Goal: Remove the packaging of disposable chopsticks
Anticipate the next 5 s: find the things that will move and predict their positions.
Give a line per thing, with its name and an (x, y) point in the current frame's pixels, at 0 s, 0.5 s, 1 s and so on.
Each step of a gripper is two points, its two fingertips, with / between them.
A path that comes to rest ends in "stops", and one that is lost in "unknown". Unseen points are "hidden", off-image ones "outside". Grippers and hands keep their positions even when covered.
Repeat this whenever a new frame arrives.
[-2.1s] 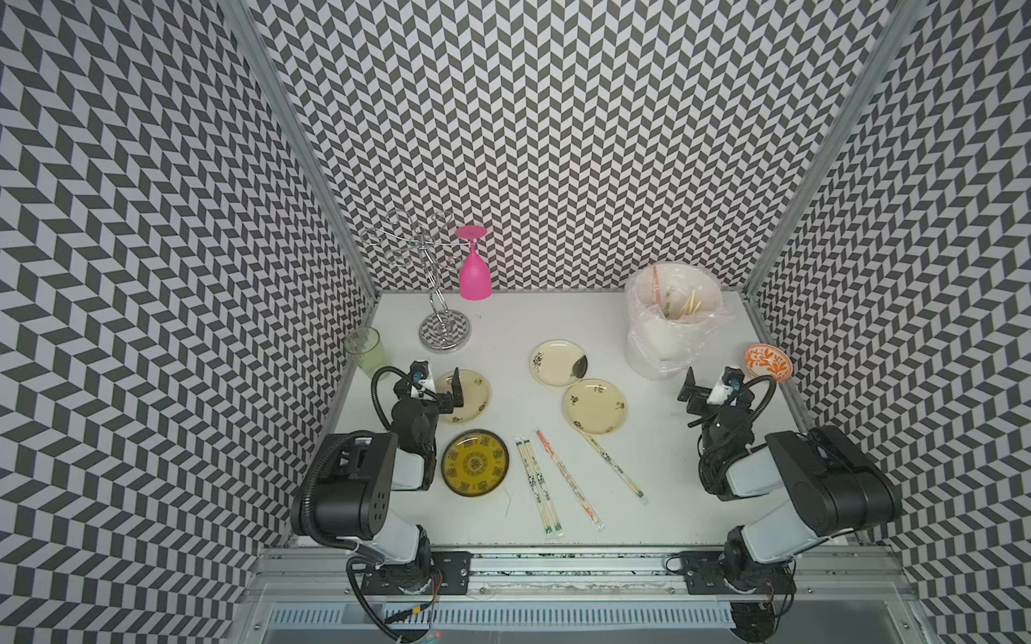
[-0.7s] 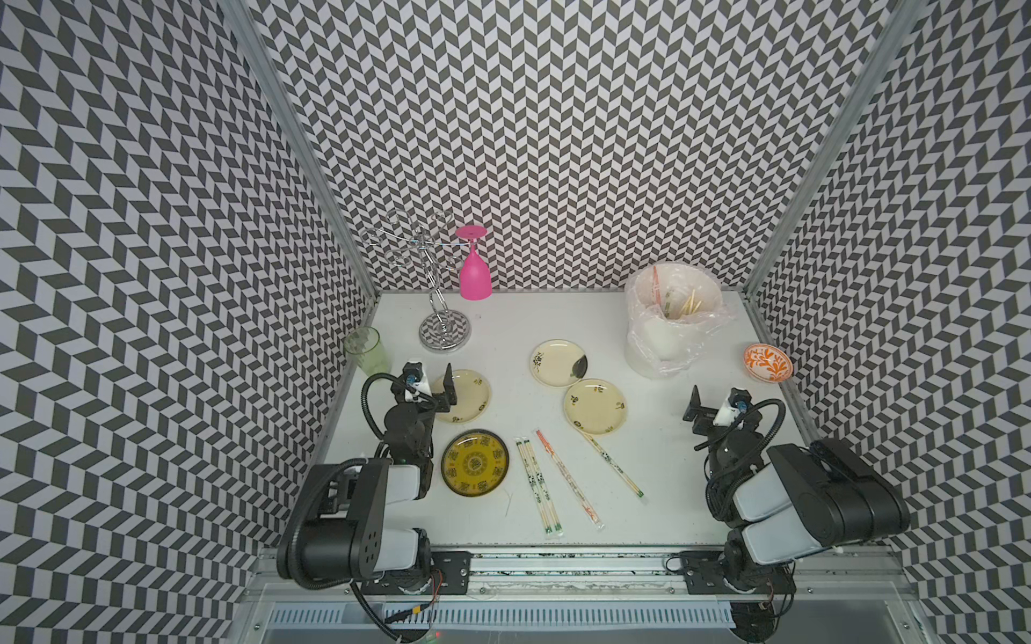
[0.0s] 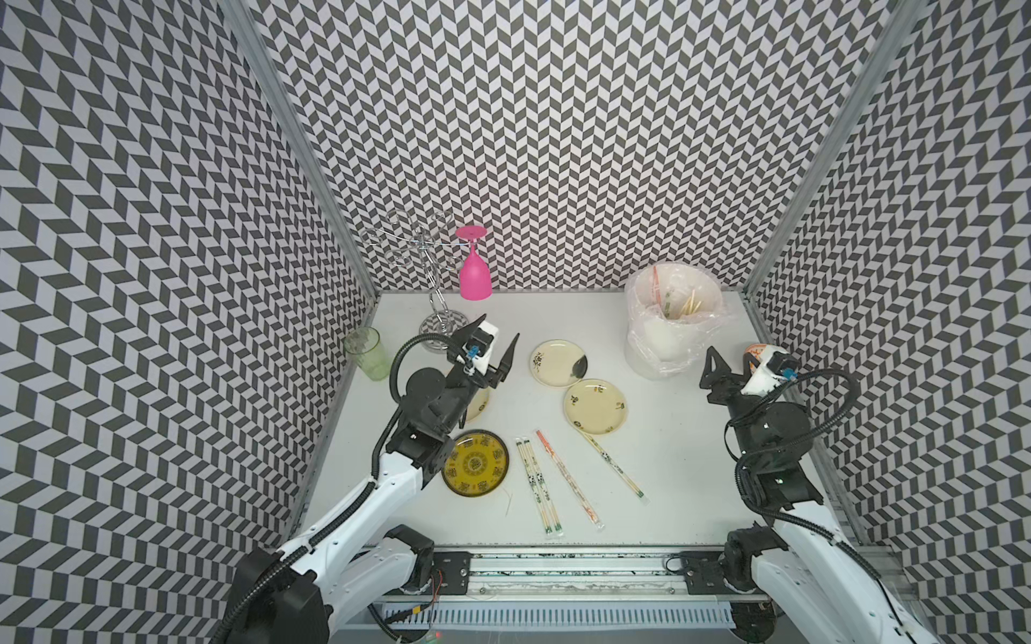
wooden chopsticks: (570, 480) (570, 480) (570, 480) (577, 475) (588, 466) (599, 457) (580, 390) (582, 378) (583, 386) (590, 362) (588, 356)
clear wrapper with red print: (569, 478) (569, 478) (569, 478) (576, 473) (588, 465) (599, 457) (580, 390) (582, 378) (583, 386) (590, 362) (588, 356)
small clear wrapper scrap: (540, 433) (540, 433) hidden hidden hidden hidden hidden (559, 409) (563, 422) (565, 404) (562, 404)
robot's left gripper: (489, 316)/(518, 335) (558, 390)/(556, 418) (569, 444)/(560, 466) (565, 460)/(557, 478) (567, 467)/(566, 469) (572, 456)/(572, 457) (571, 394)/(571, 396) (576, 386)/(576, 388) (579, 402)/(579, 404) (580, 401)/(577, 430) (581, 401)/(580, 413)
robot's right gripper: (709, 348)/(741, 353) (671, 376)/(693, 367) (660, 394)/(677, 383) (664, 394)/(681, 382) (666, 393)/(683, 381) (667, 391)/(685, 381) (664, 360)/(679, 347) (592, 382)/(597, 348) (575, 370)/(575, 369) (588, 331)/(588, 330) (582, 328)/(582, 327)

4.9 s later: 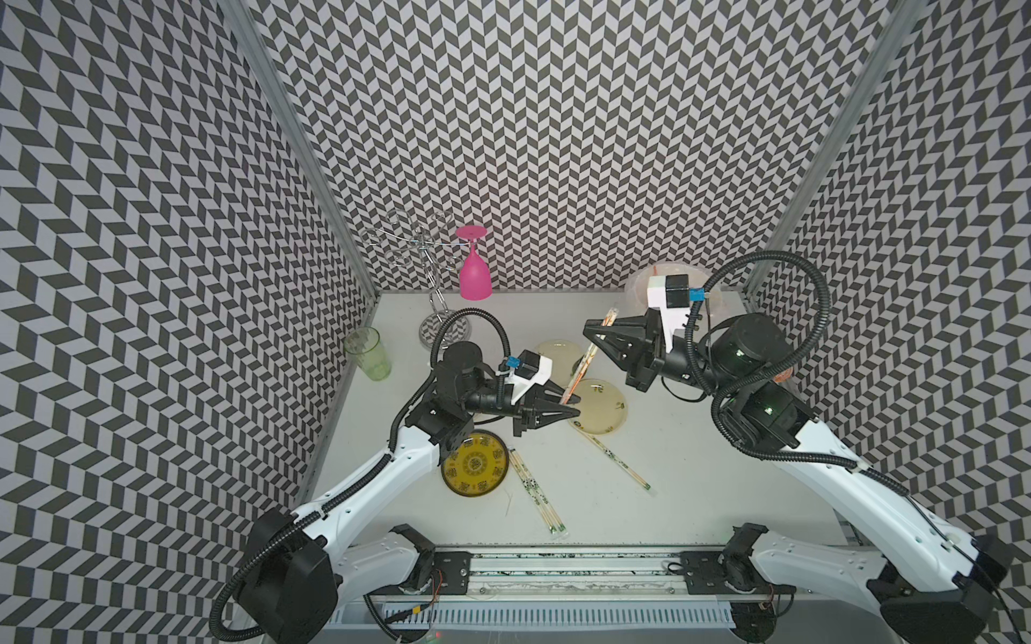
wooden chopsticks: (590, 356) (585, 362) (587, 381) (588, 387) (588, 387) (588, 386) (586, 380) (575, 386) (568, 369) (566, 354) (571, 362)
clear wrapper with red print: (590, 356) (585, 362) (587, 381) (588, 385) (588, 386) (588, 385) (586, 378) (575, 385) (568, 368) (566, 353) (571, 361)
robot's left gripper: (581, 402)/(580, 414) (580, 403)/(580, 406) (584, 423)/(583, 426) (584, 424)/(583, 427) (586, 423)/(585, 426) (586, 423)/(585, 426) (583, 414)/(582, 417) (580, 421)/(580, 424) (578, 420)/(577, 422) (577, 393)/(577, 395) (578, 406)/(577, 408)
robot's right gripper: (586, 327)/(586, 326) (576, 339)/(581, 324) (598, 356)/(600, 324) (597, 360)/(595, 343) (601, 360)/(598, 343) (599, 348)/(599, 348) (597, 343)/(597, 343) (571, 354)/(571, 354) (558, 354)/(558, 354) (528, 420)/(528, 419) (587, 359)/(618, 299)

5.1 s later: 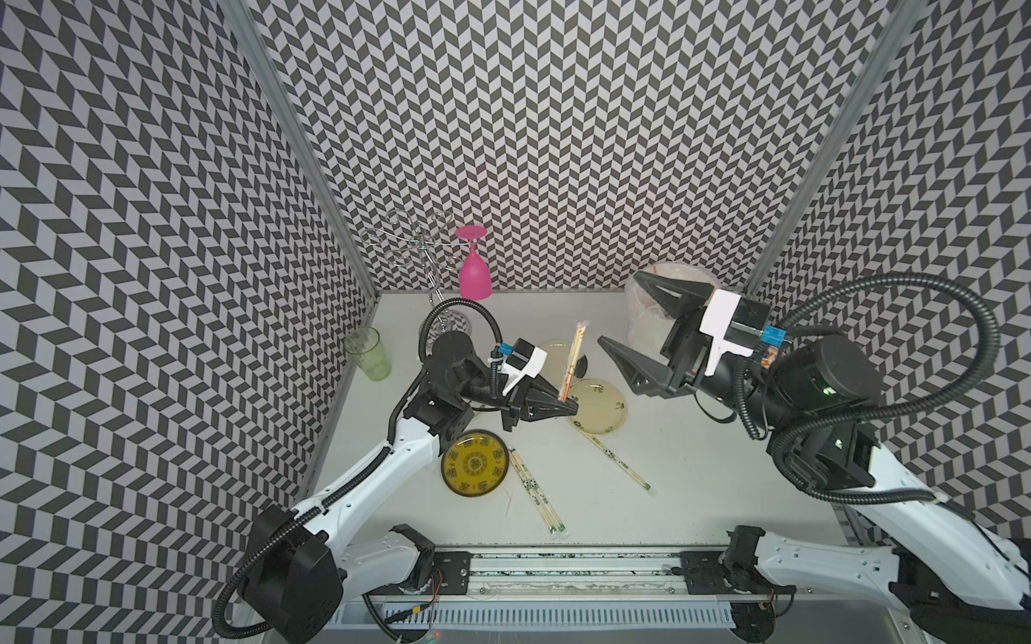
wooden chopsticks: (572, 364) (577, 354) (575, 354) (574, 355) (574, 354) (574, 354) (574, 354) (570, 359) (566, 370) (560, 382) (552, 402)
clear wrapper with red print: (572, 362) (577, 353) (575, 352) (574, 352) (574, 351) (574, 351) (574, 351) (570, 355) (566, 366) (561, 378) (553, 393)
robot's left gripper: (578, 408)/(577, 411) (582, 395)/(581, 397) (577, 396)/(576, 399) (576, 395)/(575, 398) (576, 396)/(575, 398) (576, 396)/(575, 398) (576, 395)/(576, 397) (576, 396)/(575, 398) (571, 394)/(571, 396) (561, 414)/(561, 416) (564, 429)/(563, 431)
robot's right gripper: (595, 340)/(627, 281) (538, 314)/(540, 304) (565, 306)/(571, 290) (567, 311)/(572, 296) (571, 302)/(572, 297) (572, 302)/(575, 291) (576, 296)/(577, 294) (572, 293)/(573, 292) (558, 308)/(559, 307) (561, 329)/(562, 328) (540, 328)/(541, 328)

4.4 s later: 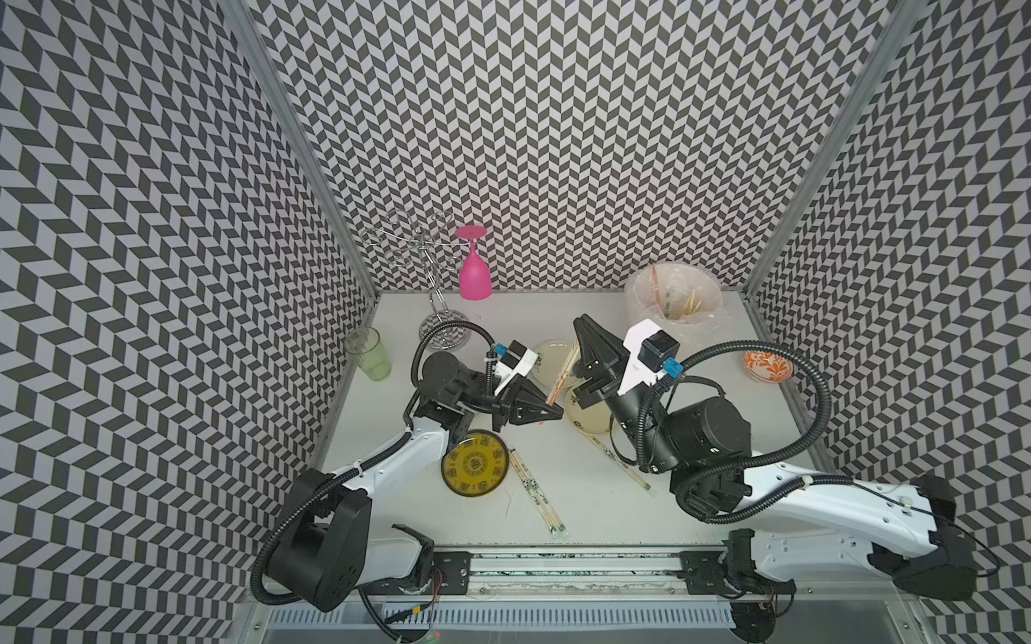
wooden chopsticks: (562, 378) (553, 398) (544, 419) (530, 357) (528, 345) (525, 340) (526, 336) (534, 334) (544, 342) (553, 354) (557, 347)
clear wrapper with red print: (562, 375) (554, 390) (546, 406) (525, 335) (520, 330) (517, 319) (516, 315) (517, 295) (514, 276) (510, 256) (481, 254)
small clear wrapper scrap: hidden hidden (536, 452) (524, 412) hidden (520, 488) stops
robot's left gripper: (562, 412)/(562, 413) (563, 426)/(562, 428) (559, 413)/(558, 414) (546, 357)/(546, 358) (544, 348)/(544, 349) (541, 331)/(541, 333) (546, 333)/(546, 335) (547, 312)/(545, 327) (541, 299)/(541, 301) (532, 276)/(532, 277) (487, 261)/(487, 261)
robot's right gripper: (566, 330)/(567, 329) (538, 325)/(539, 325) (541, 361)/(542, 360) (518, 417)/(518, 417) (523, 403)/(548, 377) (539, 399)/(555, 374) (533, 380)/(535, 377) (542, 374)/(542, 373) (550, 379)/(551, 379) (562, 398)/(562, 397) (570, 384)/(571, 383)

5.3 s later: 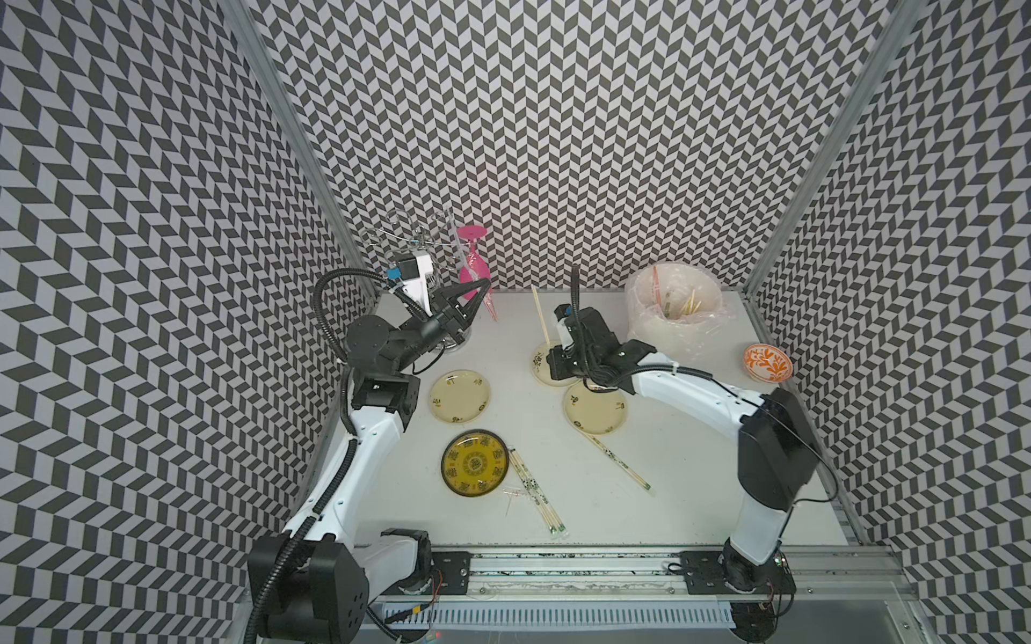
wooden chopsticks: (543, 327) (549, 354) (550, 359) stops
clear wrapper with red print: (475, 272) (488, 296) (491, 299) (495, 302) (497, 303) (498, 304) (485, 303) stops
small clear wrapper scrap: (515, 493) (515, 493) (515, 493) (515, 493) (515, 493) (515, 493) (515, 493) (515, 493) (515, 493) (513, 494) (519, 449)
robot's left gripper: (488, 281)/(489, 281) (502, 301)/(502, 302) (505, 303)/(505, 303) (508, 306)/(508, 306) (509, 306)/(509, 307) (509, 309)/(510, 309) (502, 313)/(502, 313) (484, 312)/(485, 312) stops
robot's right gripper: (548, 360)/(548, 359) (548, 376)/(549, 376) (555, 383)/(555, 384) (551, 383)/(555, 384) (550, 382)/(556, 383) (550, 371)/(562, 373) (531, 397)/(543, 390) (523, 506)/(528, 491) (506, 495)/(512, 480) (509, 494)/(511, 487) (520, 457)/(520, 457)

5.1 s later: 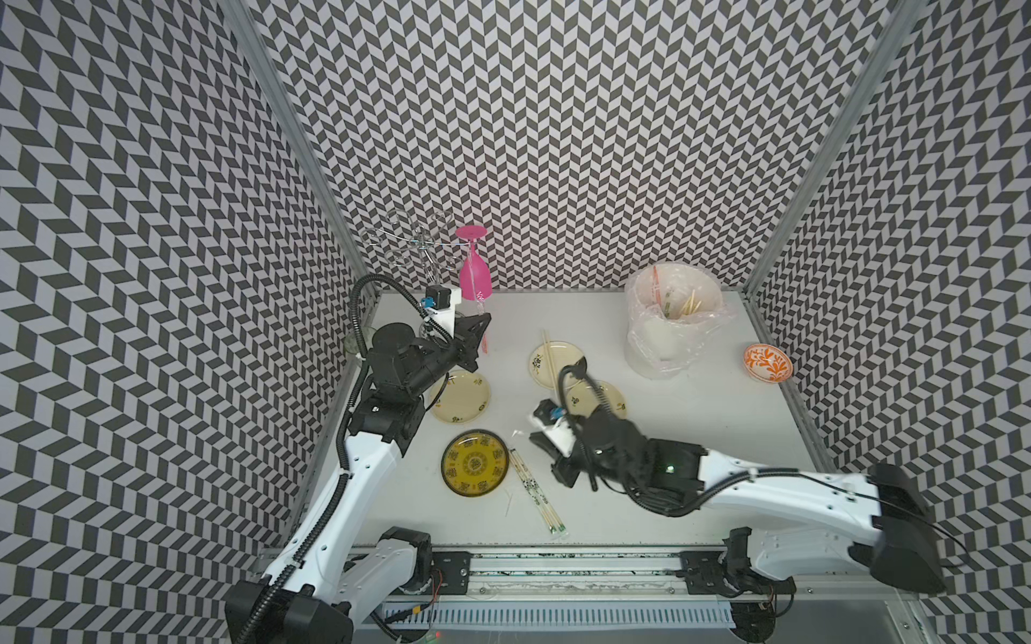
clear wrapper with red print: (480, 306) (583, 309) (630, 284) (660, 267) (659, 277) (660, 281) (667, 285) (676, 294) stops
small clear wrapper scrap: (522, 433) (633, 267) hidden hidden hidden hidden hidden hidden hidden hidden hidden
robot's left gripper: (491, 316)/(491, 317) (590, 324)/(590, 324) (647, 281)/(647, 281) (666, 275)/(666, 275) (669, 284)/(669, 284) (671, 285)/(672, 285) (666, 282)/(672, 288) (631, 281)/(652, 294) (595, 272)/(620, 288) (572, 277)/(599, 295) (509, 290)/(543, 309)
robot's right gripper: (532, 437)/(532, 437) (637, 265)/(637, 265) (692, 264)/(692, 264) (680, 259)/(699, 265) (665, 239)/(684, 240) (663, 249)/(667, 250) (674, 242)/(674, 242) (697, 236)/(697, 236) (670, 257)/(688, 259) (671, 251)/(692, 255) (625, 274)/(644, 270)

